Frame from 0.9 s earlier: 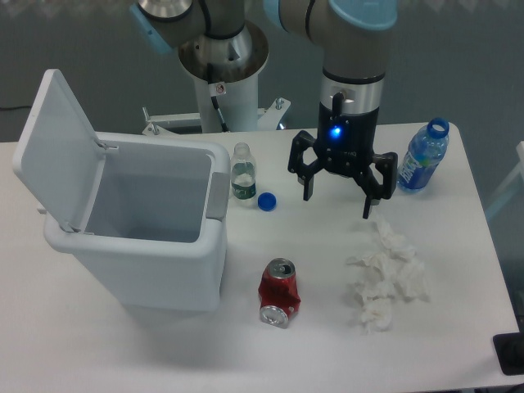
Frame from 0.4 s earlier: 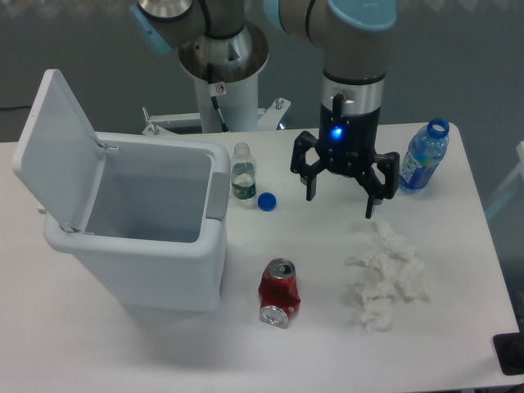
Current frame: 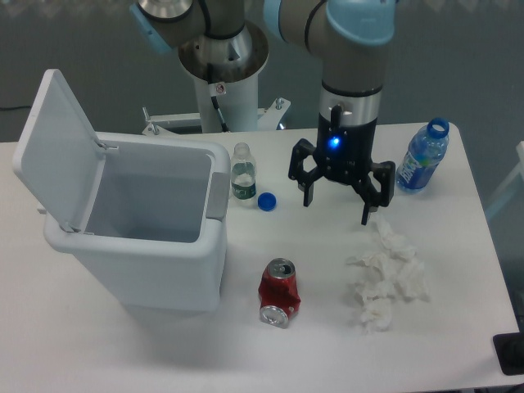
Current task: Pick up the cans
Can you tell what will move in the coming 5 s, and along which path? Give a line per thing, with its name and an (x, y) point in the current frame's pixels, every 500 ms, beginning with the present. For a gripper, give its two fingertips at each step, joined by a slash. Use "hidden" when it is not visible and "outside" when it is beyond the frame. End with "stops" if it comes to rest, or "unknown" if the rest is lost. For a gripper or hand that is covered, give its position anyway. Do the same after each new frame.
gripper: (362, 221)/(309, 205) (352, 230)/(302, 212) (339, 237)/(291, 218) (336, 238)/(290, 219) (328, 244)/(285, 223) (317, 251)/(275, 229) (314, 255)/(272, 233) (304, 271)/(266, 247) (302, 278)/(265, 254) (303, 285)/(267, 260) (300, 283)/(265, 258)

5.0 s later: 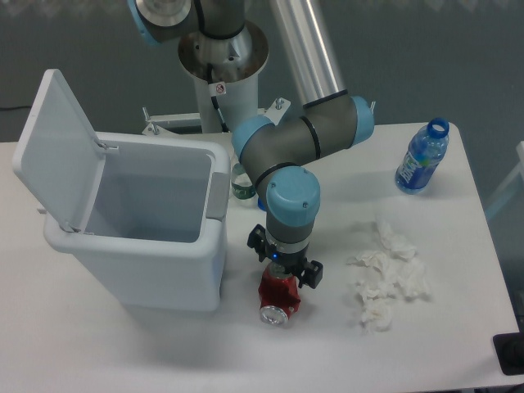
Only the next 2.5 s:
crushed red can: (279, 292) (279, 292) (279, 292) (281, 295) (294, 300) (327, 283)
gripper: (300, 283)/(265, 258) (300, 283)/(264, 259) (296, 283)/(268, 264) (293, 281)/(273, 267) (303, 285)/(284, 272) (344, 278)/(322, 265)

